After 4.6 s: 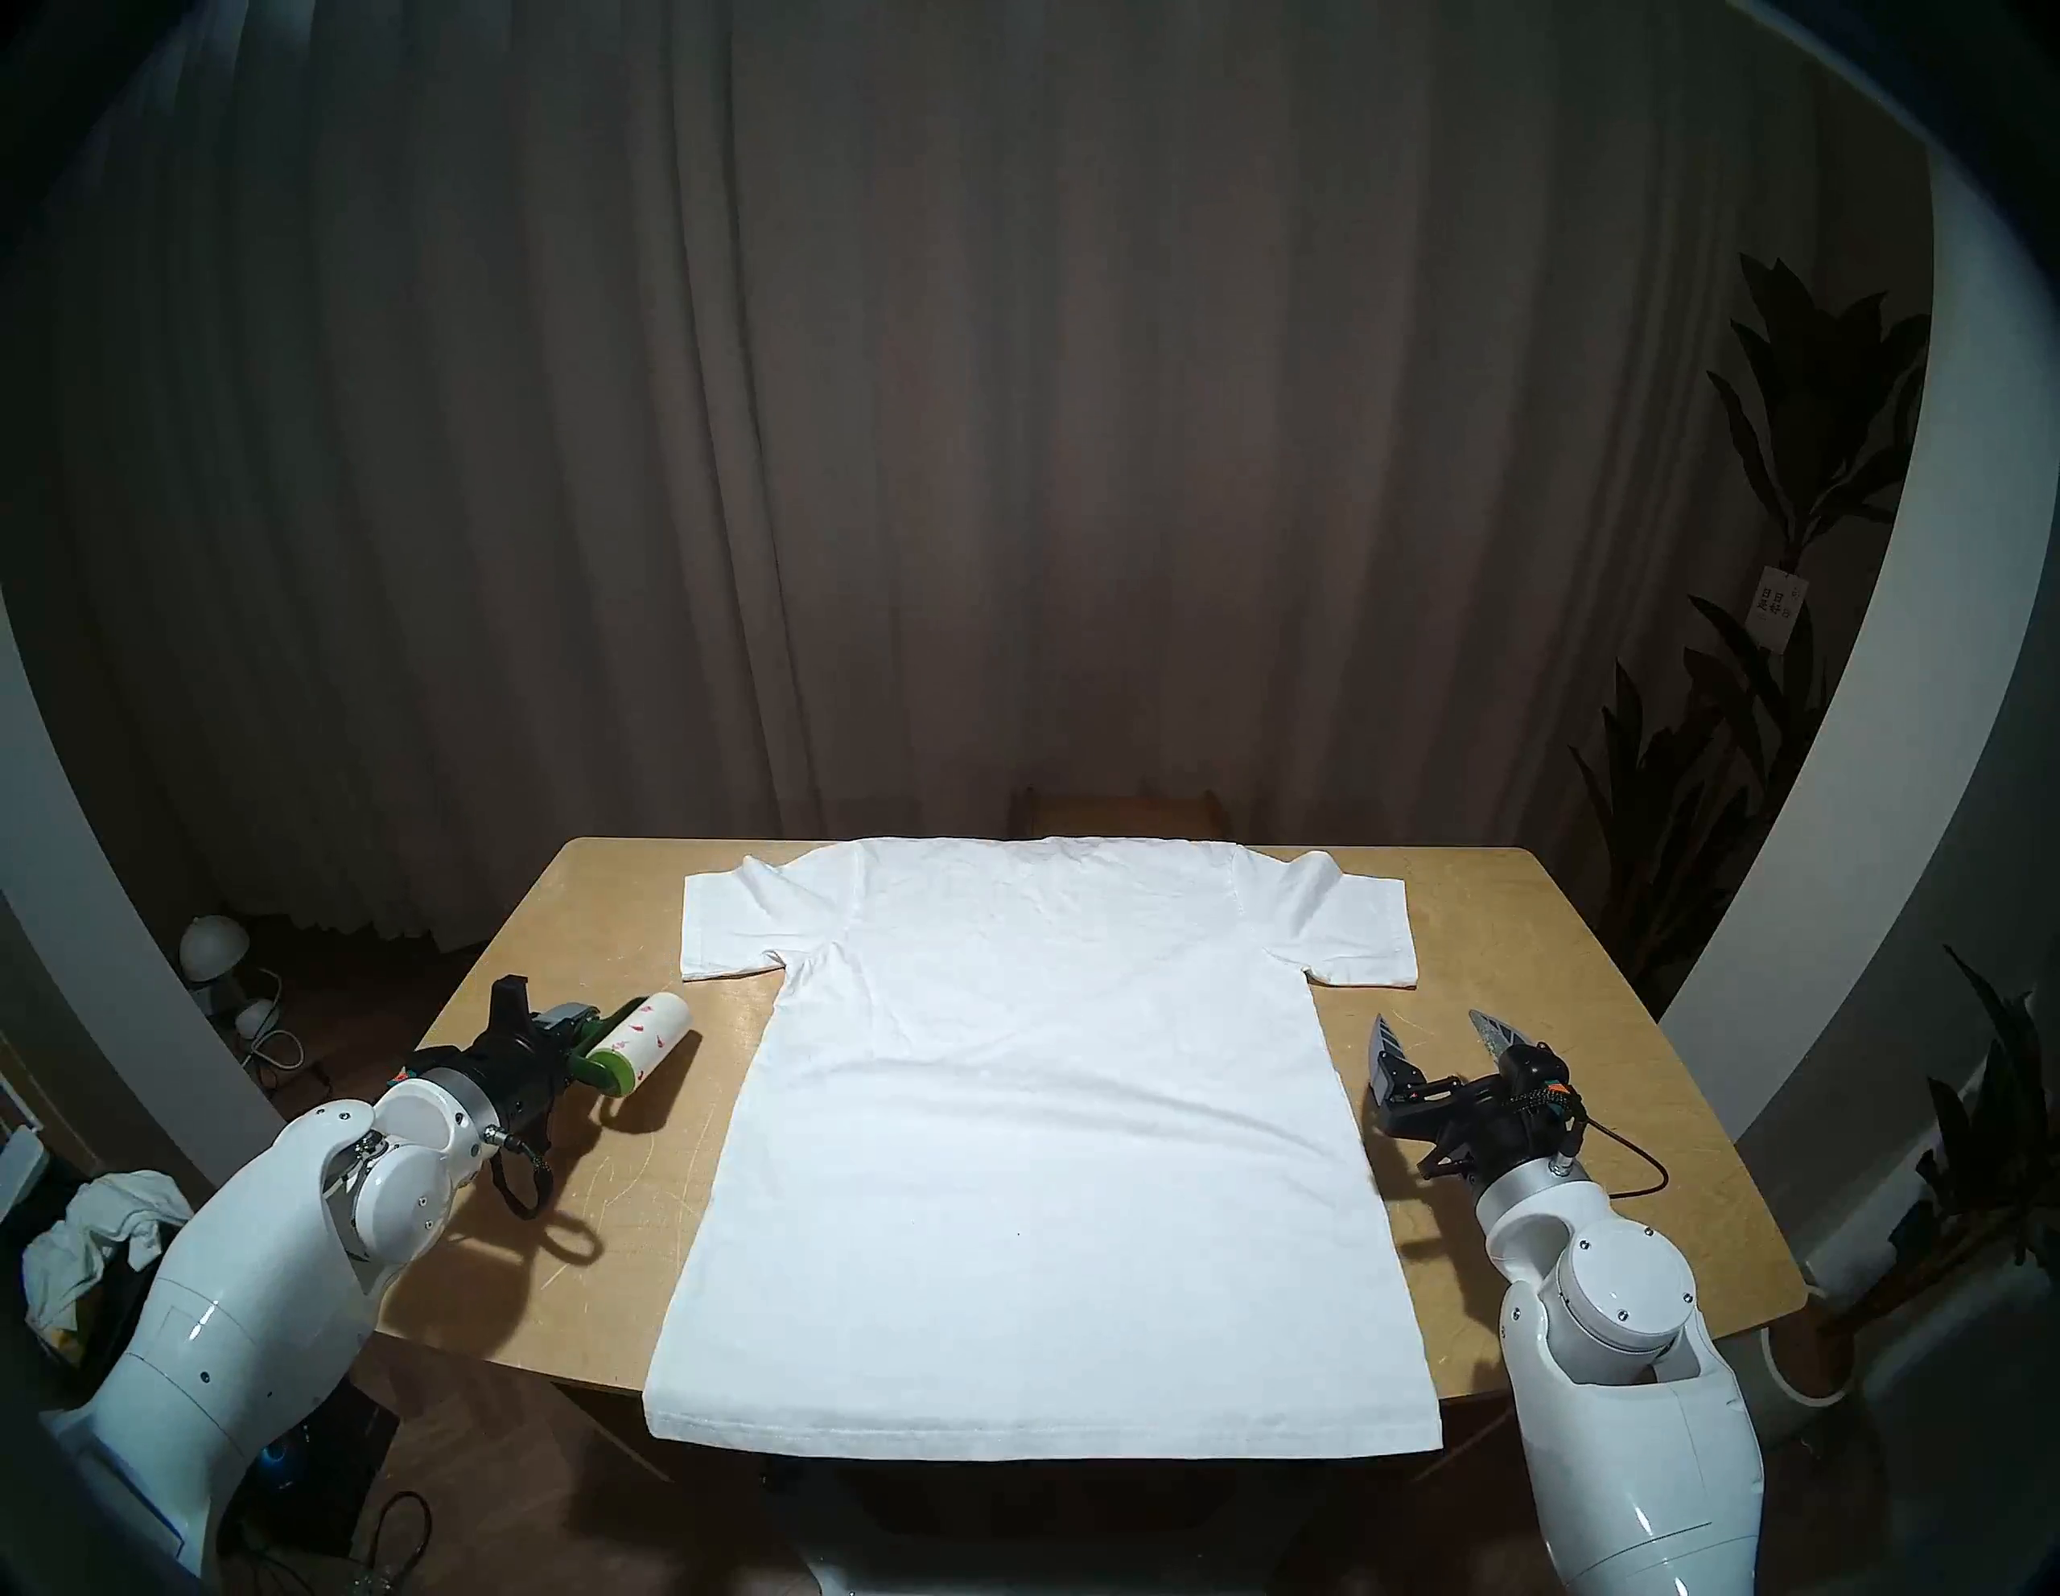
robot's left gripper: (603, 1021)/(602, 1012) (612, 1018)/(612, 1010) (605, 1019)/(605, 1011) (600, 1026)/(600, 1013) (593, 1061)/(595, 981) (581, 1086)/(584, 1003) (538, 1070)/(561, 986) (502, 974)/(564, 915) (515, 914)/(600, 892) (506, 864)/(598, 865) (515, 893)/(605, 894)
robot's right gripper: (1464, 1013)/(1377, 1016) (1467, 998)/(1378, 1001) (1469, 1001)/(1378, 1006) (1477, 1002)/(1387, 1006) (1486, 999)/(1396, 1001) (1487, 996)/(1397, 1000) (1472, 998)/(1383, 1004) (1451, 984)/(1363, 992) (1422, 940)/(1333, 946) (1397, 909)/(1306, 914) (1376, 897)/(1285, 902)

